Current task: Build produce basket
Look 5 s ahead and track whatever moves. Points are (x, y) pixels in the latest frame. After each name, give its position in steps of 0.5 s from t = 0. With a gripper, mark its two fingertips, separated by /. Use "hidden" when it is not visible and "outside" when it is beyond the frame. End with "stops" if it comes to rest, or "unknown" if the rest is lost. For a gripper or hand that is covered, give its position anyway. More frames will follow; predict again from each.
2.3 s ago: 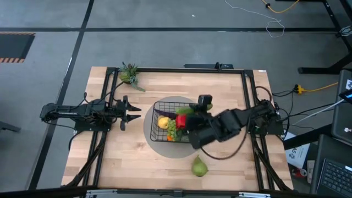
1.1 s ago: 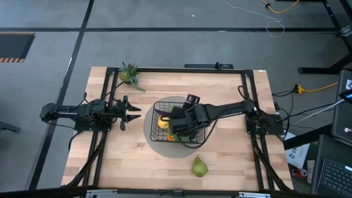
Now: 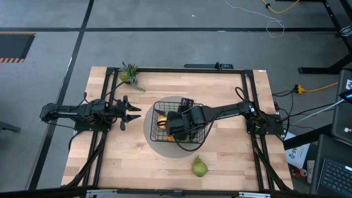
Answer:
green pear: (199, 167) (199, 167) (199, 167) (199, 167) (199, 167) (195, 169) (187, 171) (185, 172) (180, 175) (173, 168) (171, 167)
robot's right gripper: (177, 120)/(179, 112) (176, 119)/(180, 109) (188, 143)/(188, 132) (203, 166)/(200, 155) (204, 183)/(203, 172) (212, 174)/(215, 165) (197, 178)/(199, 169) (193, 179)/(193, 170) (184, 190)/(182, 179) (188, 181)/(187, 171) (178, 179)/(178, 169)

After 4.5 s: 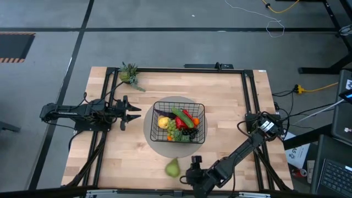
green pear: (173, 168) (171, 167) (173, 167) (175, 168) (173, 168) (170, 169) (163, 170) stops
robot's right gripper: (188, 181)/(187, 171) (178, 179)/(178, 169) (169, 174)/(169, 164) (170, 162)/(170, 152) (173, 165)/(173, 155) (177, 169)/(178, 160) (175, 167)/(176, 158) (171, 172)/(171, 162) (169, 187)/(166, 176) (159, 172)/(159, 162) (163, 170)/(164, 160)

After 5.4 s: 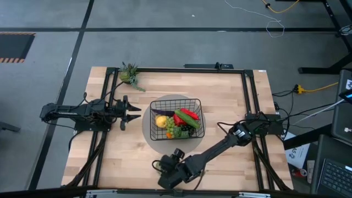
green pear: (163, 169) hidden (165, 168) (166, 168) (166, 168) (166, 168) (166, 168) (165, 168) (163, 168) (160, 164) (158, 143)
robot's right gripper: (161, 170)/(166, 161) (154, 170)/(158, 162) (179, 167)/(178, 158) (178, 167)/(176, 158) (175, 165)/(174, 156) (174, 166)/(173, 161) (174, 166)/(174, 161) (174, 165)/(173, 161) (173, 163)/(173, 162) (169, 160)/(169, 160) (169, 137)/(169, 137)

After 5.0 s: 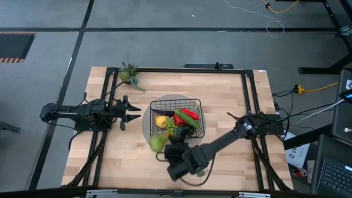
green pear: (158, 143) (160, 128) (161, 125) (160, 131) stops
robot's right gripper: (169, 137)/(169, 137) (176, 115)/(177, 114) (178, 115)/(180, 111) (182, 107)/(183, 103) (190, 88)/(193, 85) (193, 96)/(195, 93) (196, 100)/(198, 97) (203, 97)/(205, 94) (210, 112)/(212, 108) (220, 116)/(221, 111) (222, 107)/(223, 102)

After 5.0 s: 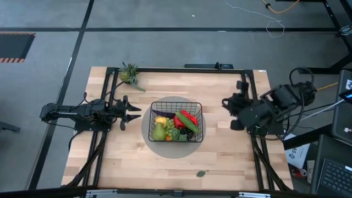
robot's right gripper: (222, 107)/(223, 102) (224, 109)/(224, 105) (214, 134)/(213, 130) (215, 136)/(214, 133) (215, 137)/(214, 133) (217, 137)/(216, 133) (219, 128)/(218, 125) (219, 128)/(218, 124) (221, 126)/(220, 122) (224, 117)/(224, 113) (227, 117)/(226, 113)

